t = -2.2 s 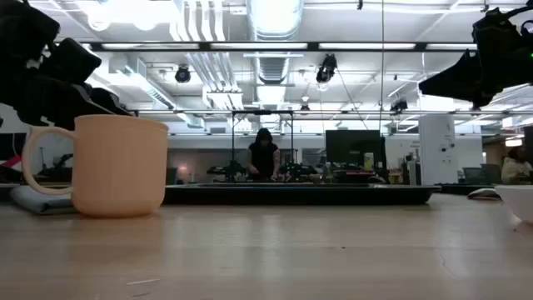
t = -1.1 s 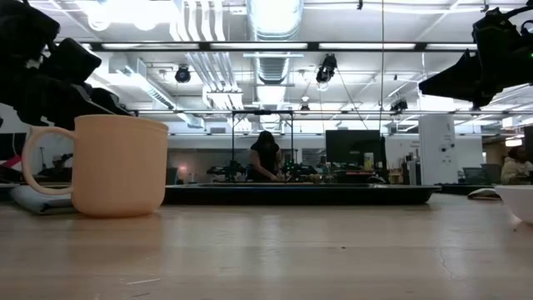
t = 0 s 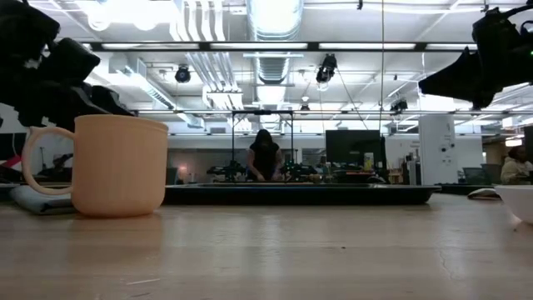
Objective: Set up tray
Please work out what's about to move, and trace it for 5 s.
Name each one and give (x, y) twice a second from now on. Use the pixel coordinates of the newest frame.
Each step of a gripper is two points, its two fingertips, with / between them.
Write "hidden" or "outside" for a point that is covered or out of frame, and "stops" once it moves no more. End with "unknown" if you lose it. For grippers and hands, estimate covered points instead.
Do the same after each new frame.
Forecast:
peach mug: (108, 166) (108, 166) (108, 166) (108, 166) (108, 166) (108, 166) (106, 166) (101, 165) (119, 141) (169, 116) (197, 122)
robot's left gripper: (145, 121)/(130, 127) (147, 116)/(130, 131) (144, 124)/(134, 119) (140, 132)/(144, 107) (147, 80)/(149, 56) (126, 65)/(154, 50) (80, 75)/(126, 71) (67, 129)/(113, 132) (106, 113)/(107, 113) (160, 86)/(160, 86) (189, 116)/(189, 116)

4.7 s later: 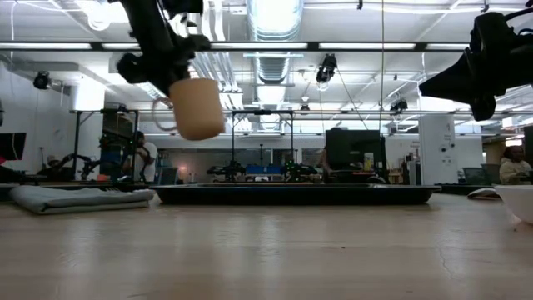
peach mug: (193, 109) (200, 130) (207, 151) (214, 172) stops
white plate: (523, 203) (523, 203) (523, 203) (523, 203) (523, 203) (523, 203) (523, 203) (521, 203) (471, 158) (296, 133) (284, 160)
robot's left gripper: (185, 98)/(185, 98) (205, 127)/(205, 127) (208, 151)/(208, 151) (205, 142)/(208, 142) (208, 50)/(211, 47) (179, 14)/(181, 5) (171, 6)/outside outside outside stops
robot's right gripper: (419, 89)/(420, 92) (419, 88)/(420, 91) (420, 87)/(420, 90) (420, 87)/(420, 90) (458, 90)/(454, 101) (520, 124)/(506, 129) outside outside (435, 115)/(435, 115) (330, 131)/(330, 131) (313, 165)/(313, 165)

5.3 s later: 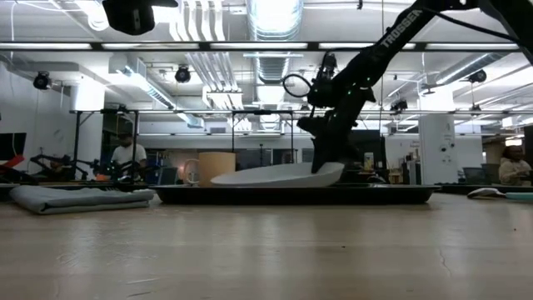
dark bowl: hidden hidden hidden hidden hidden (8, 30) (225, 55) (243, 98) (262, 142) (272, 167) (269, 167)
robot's left gripper: outside outside (13, 2)/outside outside outside outside (221, 67)/(221, 67) (261, 122)/(261, 122) (261, 150)/(261, 150) (252, 153)/(252, 153) (257, 116)/(262, 114)
robot's right gripper: (314, 173)/(314, 173) (315, 182)/(316, 183) (312, 130)/(317, 135) (318, 75)/(322, 83) (330, 62)/(333, 70) (338, 49)/(341, 57) (351, 40)/(354, 49) (353, 40)/(357, 49) (355, 41)/(359, 51) (355, 39)/(358, 50) (369, 59)/(373, 66)

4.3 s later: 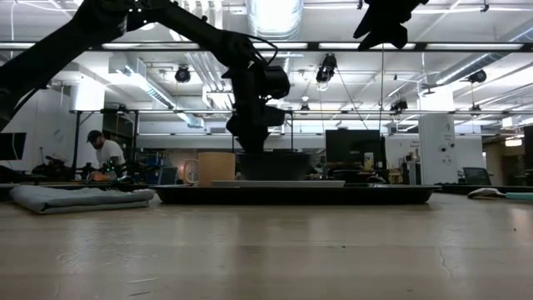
folded grey napkin: (81, 200) (81, 200) (81, 200) (81, 200) (81, 200) (81, 200) (81, 200) (81, 200) (81, 200) (96, 162) (138, 96)
robot's left gripper: (256, 156)/(256, 156) (258, 136)/(261, 136) (245, 64)/(252, 59) (154, 46)/(162, 36) (87, 93)/(104, 77) (76, 128)/(92, 121) (47, 171)/(62, 177) (62, 178)/(72, 185) (64, 202)/(69, 208) (100, 110)/(100, 110) outside
robot's right gripper: (355, 39)/(359, 50) (355, 39)/(358, 50) (372, 70)/(377, 76) (365, 82)/(368, 89) (364, 84)/(367, 91) (365, 85)/(367, 92) (365, 85)/(367, 92) (365, 85)/(367, 92) (365, 85)/(367, 92) (364, 84)/(366, 91) outside/(329, 3)

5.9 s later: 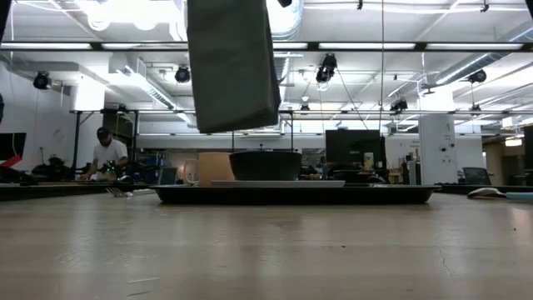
folded grey napkin: (232, 54) (226, 57) (231, 43) (298, 43) (378, 100) (376, 149) (371, 164) (367, 169) (374, 183) stops
robot's right gripper: outside outside outside (285, 0)/(285, 0) (353, 47)/(353, 47) (362, 128)/(362, 128) (350, 148)/(350, 148) (352, 149)/(354, 152) (363, 154)/(366, 158) (356, 165)/(359, 169) (350, 169)/(353, 174)

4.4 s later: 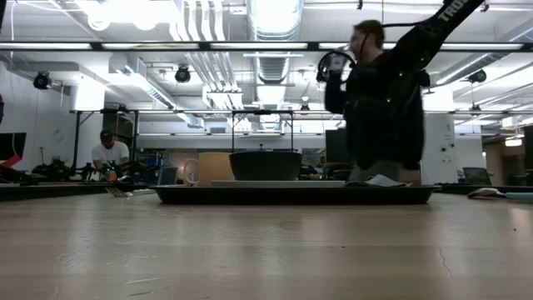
metal fork: (129, 193) (129, 193) (129, 193) (129, 193) (129, 193) (129, 193) (129, 193) (129, 193) (129, 193) (130, 193) (127, 137)
robot's left gripper: outside outside outside outside (184, 23)/(190, 22) (127, 122)/(140, 123) (112, 160)/(130, 162) (121, 167)/(138, 167) (124, 186)/(141, 188) (136, 188)/(138, 189) (141, 130)/(141, 130)
robot's right gripper: (358, 164)/(360, 168) (353, 171)/(357, 175) (355, 188)/(358, 192) (360, 188)/(362, 192) (361, 130)/(363, 135) (353, 71)/(354, 80) (349, 38)/(348, 50) (348, 36)/(348, 48) stops

